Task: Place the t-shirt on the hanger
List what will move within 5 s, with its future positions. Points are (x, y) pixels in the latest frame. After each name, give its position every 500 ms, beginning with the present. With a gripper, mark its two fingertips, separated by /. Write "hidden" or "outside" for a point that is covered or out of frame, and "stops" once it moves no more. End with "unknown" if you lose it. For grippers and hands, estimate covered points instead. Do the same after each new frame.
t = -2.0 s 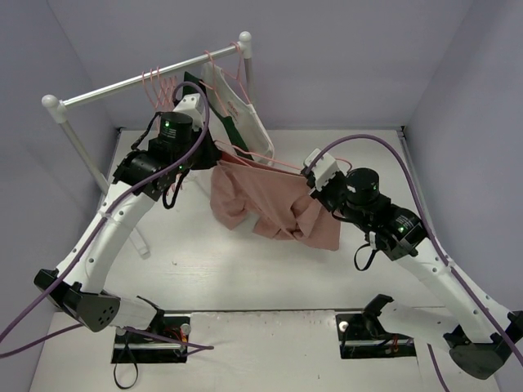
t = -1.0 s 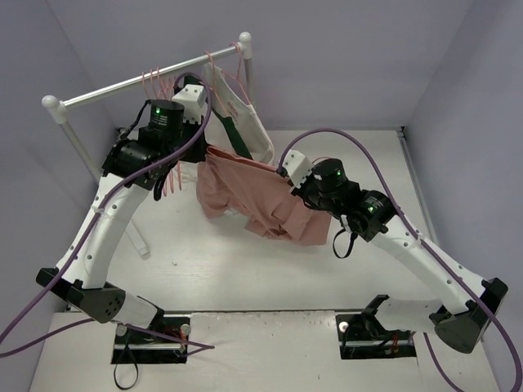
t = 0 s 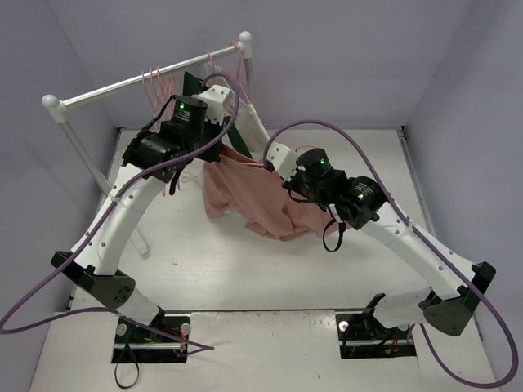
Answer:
pink t-shirt: (268, 194) (277, 189) (282, 192) (284, 192) (284, 190) (284, 196) (281, 200) (280, 207) (278, 210) (278, 213) (274, 215)
pink plastic hanger: (271, 168) (280, 161) (289, 160) (290, 156) (288, 153) (285, 158) (283, 161) (277, 169) (274, 173) stops
robot's left gripper: (220, 146)/(220, 146) (241, 123)/(241, 123) (252, 137)/(252, 137) (257, 130)/(257, 130) (262, 123)/(262, 123) (262, 115)/(268, 119) (215, 121)/(225, 134) (228, 154)/(231, 171) (231, 159)/(233, 176) (237, 172)/(237, 179) (236, 180)/(236, 180)
robot's right gripper: (304, 175)/(305, 174) (303, 162)/(304, 161) (307, 166)/(307, 166) (305, 159)/(305, 158) (298, 156)/(298, 155) (293, 165)/(294, 164) (292, 165)/(293, 165) (284, 176)/(284, 176) (281, 181)/(282, 181) stops

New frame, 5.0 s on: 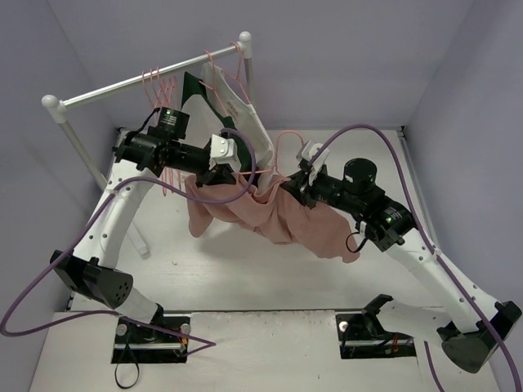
pink t-shirt: (275, 215) (256, 212) (236, 198) (210, 182) (186, 200) (172, 229) (177, 225) (187, 206) (197, 188) (203, 188) (206, 189)
pink plastic hanger: (272, 174) (266, 176) (226, 151) (178, 124) (152, 132) (147, 154) (152, 146) (160, 124) (168, 102) (183, 109) (190, 114)
robot's left gripper: (237, 181)/(237, 181) (229, 180)/(229, 180) (232, 123)/(232, 123) (163, 137)/(163, 137) (149, 180)/(149, 180) (126, 197)/(126, 197) (123, 188)/(123, 188) (165, 150)/(165, 150) (165, 118)/(165, 118) (188, 132)/(188, 132) (181, 145)/(202, 143)
robot's right gripper: (282, 182)/(283, 181) (310, 179)/(326, 167) (384, 112)/(413, 105) (360, 104)/(389, 97) (346, 110)/(374, 103) (337, 119)/(363, 112) (334, 127)/(358, 120) (333, 130)/(358, 123) (345, 135)/(371, 130) (346, 146)/(372, 142) (338, 160)/(364, 155)

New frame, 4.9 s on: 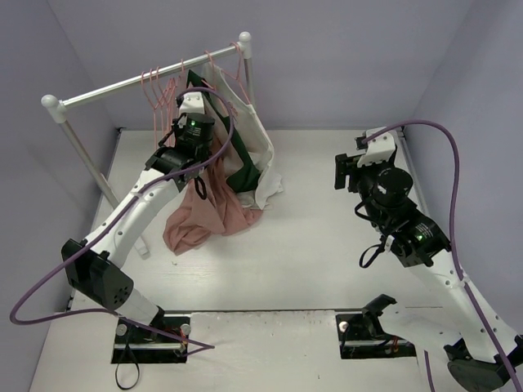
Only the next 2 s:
robot's left gripper: (189, 142)/(195, 142) (143, 127)/(176, 126) (63, 193)/(106, 187) (59, 210)/(100, 201) (60, 210)/(101, 201)
robot's right gripper: (340, 159)/(365, 154) (329, 157)/(365, 150) (362, 158)/(401, 159) (375, 164)/(413, 172) (374, 163)/(413, 172)

